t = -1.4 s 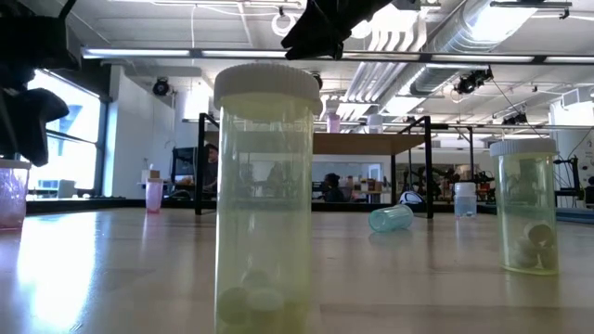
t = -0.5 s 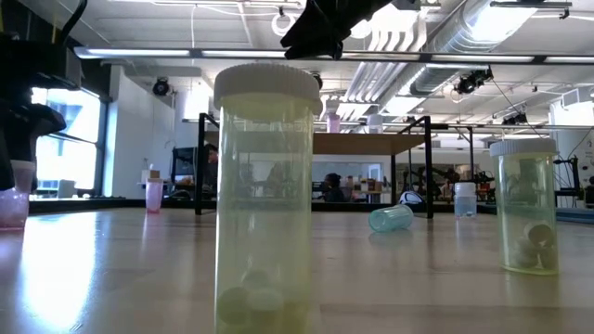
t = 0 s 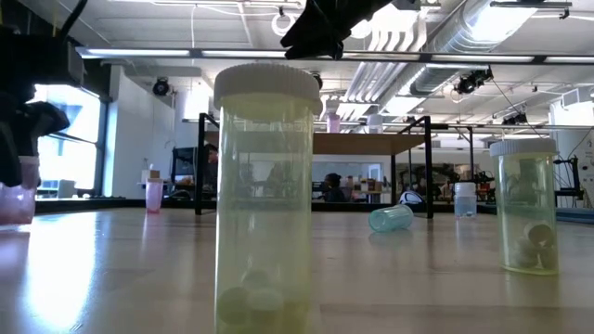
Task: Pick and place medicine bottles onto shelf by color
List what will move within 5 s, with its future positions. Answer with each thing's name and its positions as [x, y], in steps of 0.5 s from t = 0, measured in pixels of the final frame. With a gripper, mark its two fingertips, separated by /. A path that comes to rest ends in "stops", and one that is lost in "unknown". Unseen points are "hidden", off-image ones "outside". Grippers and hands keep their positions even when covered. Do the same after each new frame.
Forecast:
pink pill bottle with white cap: [17, 190] hidden hidden hidden hidden hidden hidden hidden hidden [259, 34] [263, 2]
robot's left gripper: [32, 186]/[17, 186] [130, 153]/[121, 149] [210, 104]/[207, 99] [240, 72]/[239, 67] [247, 67]/[246, 62] [248, 73]/[246, 69] [250, 74]/[249, 69] [253, 68]/[252, 64] [253, 68]/[253, 63] [247, 43]/[245, 32] [253, 0]/outside
robot's right gripper: [283, 44]/[287, 56] [302, 47]/[300, 62] [276, 64]/[276, 77] [265, 45]/[266, 57] [263, 23]/[264, 36] [252, 64]/[254, 78] [250, 72]/[253, 86] [250, 73]/[253, 84] [251, 77]/[252, 81] [260, 40]/[261, 46] outside/[259, 5]

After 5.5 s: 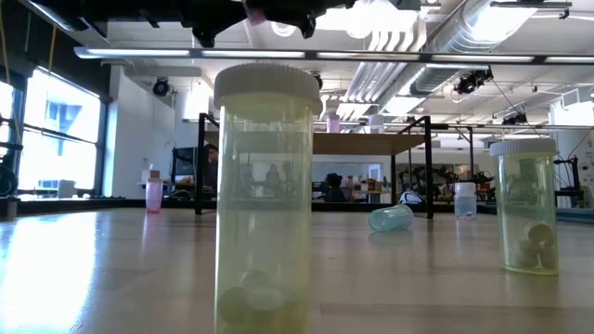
pink pill bottle with white cap: [253, 5] [249, 0] [249, 0] [249, 5] [249, 29] [251, 54] [266, 66] [268, 60] [271, 53] stops
robot's left gripper: [258, 7]/outside outside outside outside [256, 16]/[254, 9] [265, 55]/[264, 49] [275, 68]/[277, 63] [280, 46]/[281, 41] [281, 45]/[282, 40] [281, 45]/[282, 40] [280, 51]/[282, 43]
robot's right gripper: [248, 3]/[249, 10] outside outside outside/[246, 3] [267, 28]/[273, 44] outside/[275, 12] [264, 26]/[268, 42] [264, 25]/[268, 42] [264, 27]/[267, 38] [265, 30]/[267, 38] [267, 32]/[268, 40]

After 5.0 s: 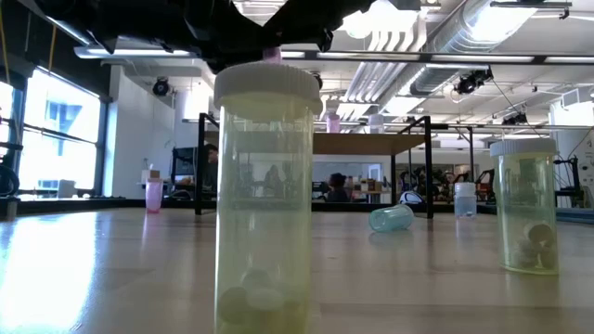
pink pill bottle with white cap: [272, 52] [297, 33] [317, 38] [326, 80] [332, 107] [332, 111] [332, 115] stops
robot's left gripper: [280, 51]/[282, 43] [274, 52]/[281, 42] [272, 46]/[278, 35] [267, 40]/[273, 28] [267, 45]/[273, 34] [266, 48]/[273, 38] [266, 49]/[273, 38] [266, 48]/[273, 38] [266, 48]/[273, 38] [266, 52]/[272, 42] [255, 62]/[260, 53]
robot's right gripper: [267, 32]/[268, 40] [288, 27]/[289, 34] [329, 8]/[331, 14] [336, 76]/[339, 80] [321, 99]/[326, 102] [325, 111]/[329, 114] [327, 114]/[332, 116] [327, 115]/[333, 117] [327, 115]/[335, 118] [334, 96]/[341, 100] [342, 73]/[348, 81]

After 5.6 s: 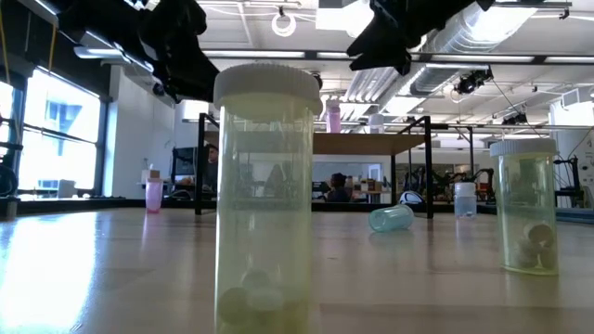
yellow pill bottle with white cap: [526, 206] [526, 206] [526, 206] [526, 206] [526, 206] [526, 206] [526, 206] [526, 206] [526, 206] [526, 206] [458, 182]
robot's left gripper: [231, 100]/[232, 88] [221, 90]/[219, 72] [214, 96]/[210, 78] [215, 85]/[207, 61] stops
robot's right gripper: [348, 56]/[350, 68] [370, 59]/[371, 73] [412, 83]/[411, 97] [454, 61]/[444, 81] [559, 76]/[525, 101] outside outside/[584, 237] outside/[544, 229] [568, 205]/[511, 208] [546, 237]/[495, 231] [527, 234]/[503, 231]

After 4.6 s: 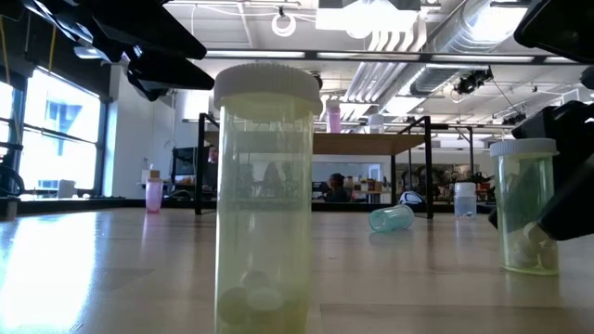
yellow pill bottle with white cap: [526, 206] [441, 175] [356, 145] [283, 120] [264, 119] [257, 119] stops
robot's left gripper: [214, 83]/[206, 57] [214, 83]/[206, 57] [215, 83]/[206, 58] [221, 84]/[209, 63] [248, 93]/[244, 77] [254, 103]/[252, 91] [256, 108]/[256, 99] stops
robot's right gripper: [542, 236]/[495, 231] [525, 233]/[504, 231] [438, 187]/[433, 194] [261, 124]/[268, 133] [245, 129]/[250, 133] [244, 125]/[249, 129] [243, 124]/[247, 128] [244, 125]/[248, 129] [244, 125]/[249, 129] [244, 125]/[248, 129] [249, 114]/[258, 124]

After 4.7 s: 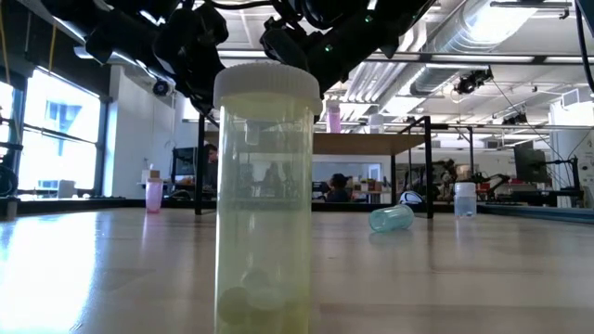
yellow pill bottle with white cap: [254, 119] [254, 115] [250, 112] [246, 108] [243, 112] stops
robot's left gripper: [256, 106]/[255, 100] [256, 103]/[257, 99] [261, 82]/[264, 79] [238, 94]/[245, 92] [236, 104]/[243, 102] [237, 110]/[244, 109] [236, 112]/[244, 110] [235, 112]/[243, 111] [234, 115]/[245, 113] [233, 105]/[246, 101] [238, 75]/[248, 66]
robot's right gripper: [243, 125]/[248, 129] [262, 105]/[271, 116] [285, 84]/[292, 96] [290, 74]/[297, 86] [290, 74]/[297, 86] [290, 74]/[297, 86] [290, 74]/[297, 86] [290, 74]/[297, 86] [290, 74]/[297, 86] [290, 74]/[297, 86] [318, 46]/[322, 59]

